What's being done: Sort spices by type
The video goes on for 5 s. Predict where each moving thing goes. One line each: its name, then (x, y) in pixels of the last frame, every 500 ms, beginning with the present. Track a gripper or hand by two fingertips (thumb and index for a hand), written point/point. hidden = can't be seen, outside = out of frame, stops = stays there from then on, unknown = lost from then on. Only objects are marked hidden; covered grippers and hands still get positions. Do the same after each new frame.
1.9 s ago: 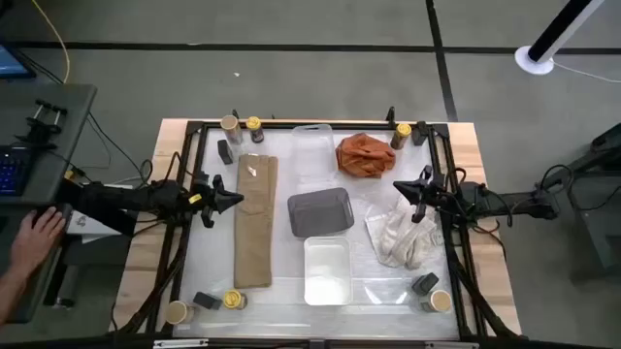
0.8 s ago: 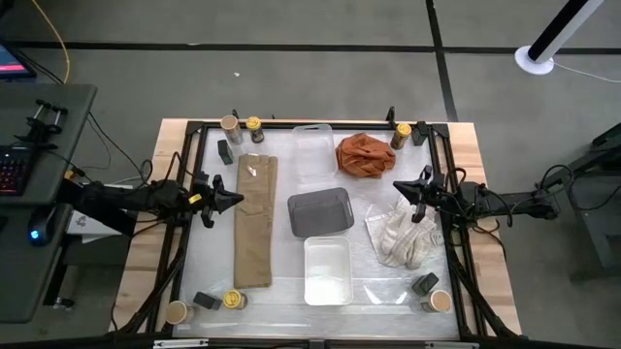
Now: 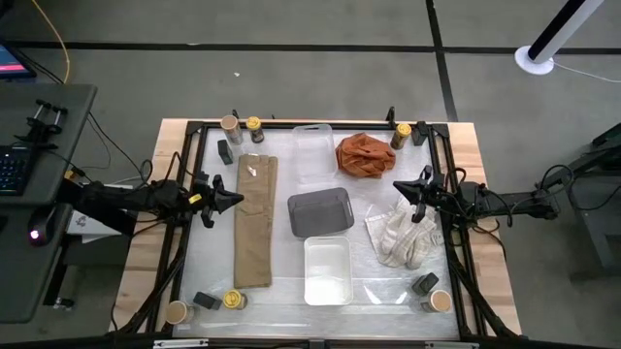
robot's right gripper: (393, 183)/(393, 183) (393, 183)/(393, 183) (393, 183)/(393, 183) (393, 183)/(393, 183) (393, 183)/(393, 183) (393, 183)/(393, 183) (393, 183)/(393, 183) (393, 183)/(393, 183) (393, 183)/(393, 183) (419, 148)/(419, 147) (397, 129)/(397, 129)

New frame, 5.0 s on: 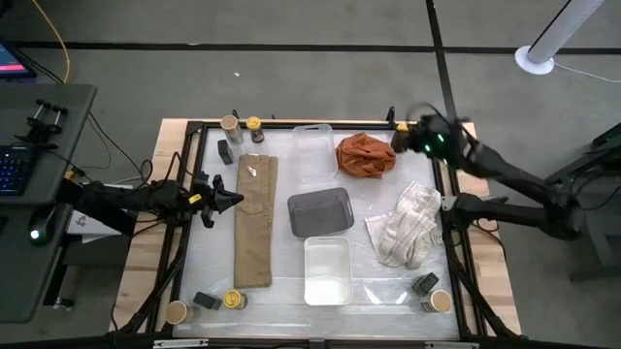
yellow-lidded spice jar: (401, 136) (401, 136) (401, 136) (401, 136) (401, 136) (399, 126) (348, 99) (328, 135) (329, 139) stops
robot's right gripper: (397, 129)/(397, 129) (404, 121)/(410, 121) (398, 129)/(415, 128) (397, 130)/(414, 129) (395, 133)/(411, 132) (396, 128)/(408, 126) (347, 99)/(356, 94) (320, 136)/(328, 127) (321, 139)/(328, 130) (327, 143)/(334, 134) (325, 144)/(335, 132)

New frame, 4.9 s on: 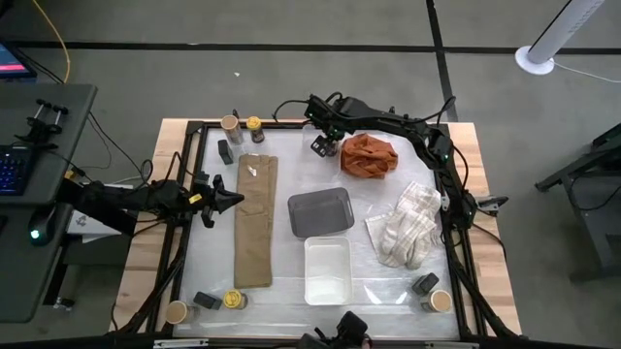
robot's left gripper: (244, 198)/(244, 198) (244, 198)/(244, 198) (244, 198)/(244, 198) (244, 198)/(244, 198) (244, 198)/(244, 198) (243, 194)/(243, 194) (240, 184)/(240, 184) (240, 152)/(242, 154) (252, 113)/(263, 117) stops
robot's right gripper: (325, 144)/(335, 132) (324, 130)/(334, 117) (356, 164)/(365, 151) (422, 237)/(440, 232) (373, 209)/(385, 203) (337, 170)/(344, 166) (333, 150)/(340, 151) (337, 137)/(344, 138) (336, 144)/(342, 143) (335, 152)/(342, 149) (335, 152)/(342, 149)

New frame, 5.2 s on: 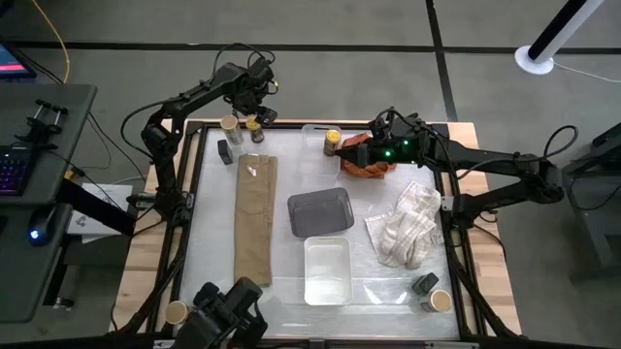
yellow-lidded spice jar: (255, 130) (255, 130) (255, 130) (255, 130) (272, 132) (293, 134) (307, 136) (310, 140) stops
hand on the left: outside outside outside outside outside outside outside (285, 346)/(275, 329) (286, 344)/(275, 327) (273, 347)/(262, 336) outside
robot's left gripper: (250, 114)/(261, 121) (248, 113)/(261, 121) (247, 114)/(262, 122) (247, 125)/(262, 133) (250, 127)/(259, 132) (267, 108)/(275, 114) (305, 131)/(307, 142) (304, 134)/(306, 144) (308, 131)/(311, 146) (301, 124)/(308, 137) (251, 204)/(252, 220)
robot's right gripper: (335, 152)/(342, 149) (335, 152)/(342, 149) (335, 152)/(342, 150) (335, 152)/(342, 150) (336, 151)/(342, 150) (356, 140)/(359, 137) (357, 140)/(360, 137) (357, 138)/(360, 135) (357, 137)/(361, 134) (357, 138)/(361, 134) (357, 145)/(363, 141)

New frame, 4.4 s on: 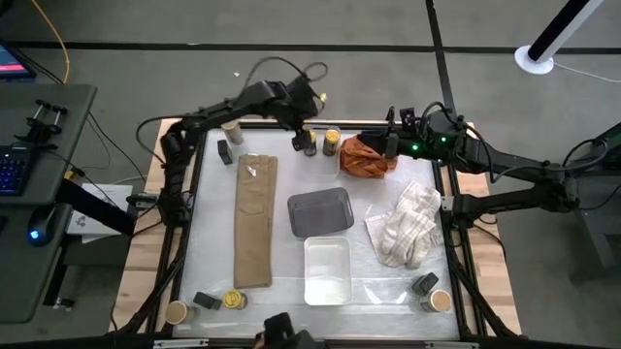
yellow-lidded spice jar: (235, 300) hidden hidden hidden hidden hidden hidden (302, 146) (312, 148) (319, 152) (318, 154)
hand on the left: (273, 347)/(262, 336) outside outside outside outside outside outside outside outside (300, 347)/(290, 339) (300, 347)/(290, 336)
robot's left gripper: (301, 124)/(308, 138) (268, 180)/(271, 195) (233, 260)/(227, 280) (237, 288)/(231, 310) (239, 288)/(234, 310) (240, 294)/(236, 316) (242, 295)/(241, 310) (279, 158)/(285, 169) (314, 141)/(317, 153) (317, 144)/(318, 157) (319, 137)/(320, 154)
robot's right gripper: (357, 137)/(361, 134) (357, 143)/(362, 139) (358, 152)/(365, 147) (360, 162)/(366, 155) (360, 163)/(367, 156) (361, 164)/(368, 156) (362, 166)/(369, 158) (361, 157)/(366, 149) (366, 129)/(375, 128) stops

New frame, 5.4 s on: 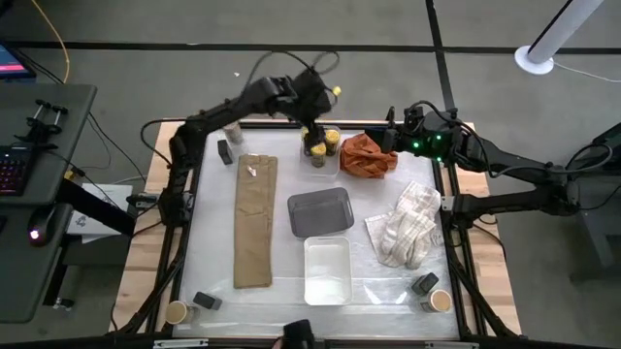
black spice tin: hidden hidden hidden (419, 134) (419, 134) (419, 134) (417, 135) (411, 142) (403, 154) stops
robot's left gripper: (318, 117)/(324, 133) (312, 136)/(320, 148) (282, 129)/(289, 137) (261, 92)/(268, 101) (257, 83)/(265, 92) stops
robot's right gripper: (365, 130)/(375, 128) (375, 124)/(388, 124) (404, 120)/(417, 121) (422, 123)/(422, 123) (429, 125)/(429, 125) (431, 127)/(431, 127) (425, 126)/(425, 126) (416, 134)/(416, 134) (407, 148)/(407, 148) (408, 150)/(408, 150) (400, 145)/(409, 144)

